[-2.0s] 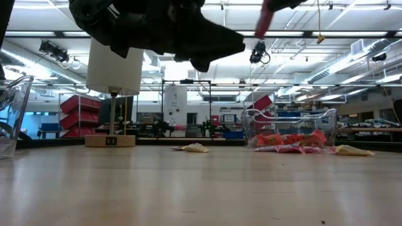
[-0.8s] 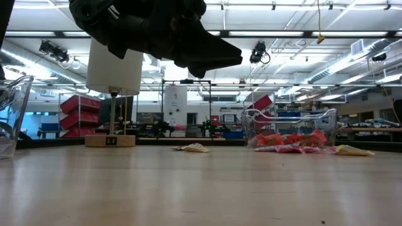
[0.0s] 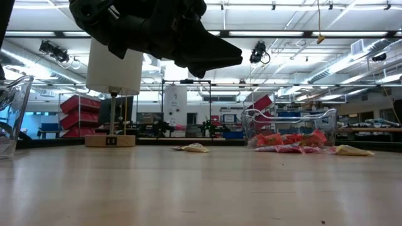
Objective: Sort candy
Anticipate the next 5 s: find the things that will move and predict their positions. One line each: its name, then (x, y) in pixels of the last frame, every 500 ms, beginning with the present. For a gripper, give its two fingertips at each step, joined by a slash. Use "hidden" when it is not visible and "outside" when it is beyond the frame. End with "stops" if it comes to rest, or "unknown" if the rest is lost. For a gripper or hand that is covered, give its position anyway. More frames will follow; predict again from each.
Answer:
yellow candy packet: (195, 148) (195, 148) (195, 148) (195, 148) (195, 148) (195, 148) (198, 148) (200, 148) (212, 120) (228, 69) (234, 33)
robot's left gripper: (241, 59)/(240, 53) (241, 60)/(240, 53) (225, 95)/(229, 92) (192, 131)/(193, 134) (191, 134)/(190, 138) (190, 137)/(190, 141) (191, 151)/(191, 156) (189, 155)/(189, 157) (198, 135)/(198, 135) (224, 54)/(222, 52) (230, 32)/(228, 29)
robot's right gripper: outside outside outside outside outside outside outside outside outside outside (257, 3)/(250, 8)

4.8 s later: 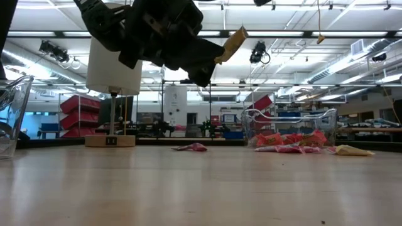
yellow candy packet: (231, 46) (237, 18) (237, 15) (237, 14) (247, 15) (288, 8) hidden hidden hidden hidden hidden
robot's left gripper: (224, 52)/(222, 50) (232, 23)/(230, 21) (232, 21)/(231, 18) (232, 21)/(230, 18) (236, 46)/(228, 34) (235, 51)/(227, 38) (237, 46)/(229, 33) stops
robot's right gripper: (266, 1)/(259, 5) (252, 6)/(244, 11) (245, 7)/(239, 11) (242, 7)/(242, 7) (249, 10)/(249, 10) outside outside outside outside outside outside

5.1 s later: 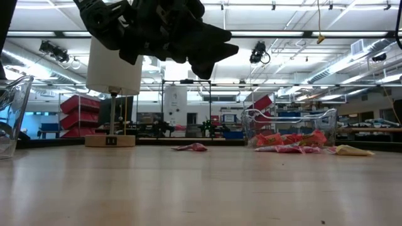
robot's left gripper: (237, 48)/(230, 35) (238, 50)/(231, 38) (238, 51)/(232, 39) (238, 63)/(235, 49) (216, 108)/(222, 102) (177, 132)/(184, 132) (170, 136)/(178, 138) (169, 146)/(177, 148) (179, 141)/(187, 143) (181, 147)/(192, 150) (178, 149)/(189, 152)

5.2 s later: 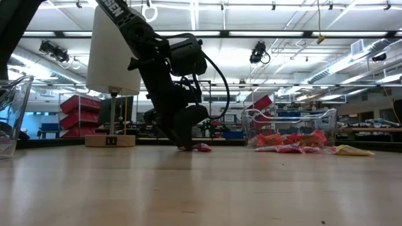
pink candy packet: (192, 148) (192, 148) (197, 127) (233, 77) (256, 22) (259, 9) (256, 3) (257, 4) (278, 11) (384, 14) hidden
robot's left gripper: (180, 149)/(188, 152) (186, 148)/(187, 149) (194, 127)/(194, 127) (227, 78)/(227, 78) (248, 25)/(247, 24) (252, 10)/(252, 8) outside (251, 5)/(250, 1) (247, 30)/(243, 18) (243, 41)/(239, 30) (243, 41)/(239, 30)
robot's right gripper: outside outside outside (317, 8)/(310, 13) (286, 6)/(280, 11) outside/(264, 4) outside/(266, 3) outside (292, 5)/(292, 5) (401, 1)/(401, 1) outside

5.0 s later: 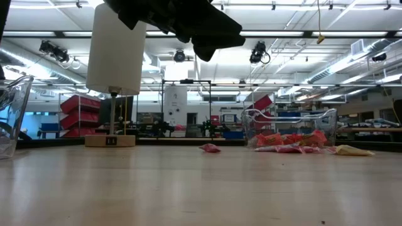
robot's left gripper: (243, 41)/(239, 30) (243, 40)/(239, 29) (243, 41)/(239, 30) (243, 40)/(239, 29) (236, 53)/(232, 43) (216, 90)/(218, 88) (198, 123)/(200, 124) (201, 134)/(202, 136) (200, 147)/(202, 150) (201, 152)/(202, 154) (193, 149)/(189, 149)

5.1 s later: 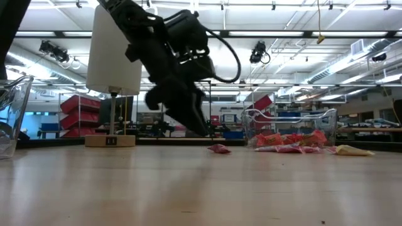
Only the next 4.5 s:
red candy packet: (219, 149) (219, 149) (220, 149) (222, 147) (247, 111) (271, 53) (279, 25) (280, 19) (280, 17) (307, 10)
robot's left gripper: (206, 135)/(203, 137) (214, 140)/(211, 142) (212, 147)/(211, 150) (209, 155)/(209, 155) (235, 130)/(235, 130) (270, 61)/(270, 61) (277, 37)/(277, 37) (278, 31)/(278, 31) (277, 31)/(277, 31) (270, 56)/(269, 55)
robot's right gripper: outside outside outside outside outside outside (287, 1)/(281, 11) (283, 1)/(278, 10) (281, 5)/(280, 5) outside

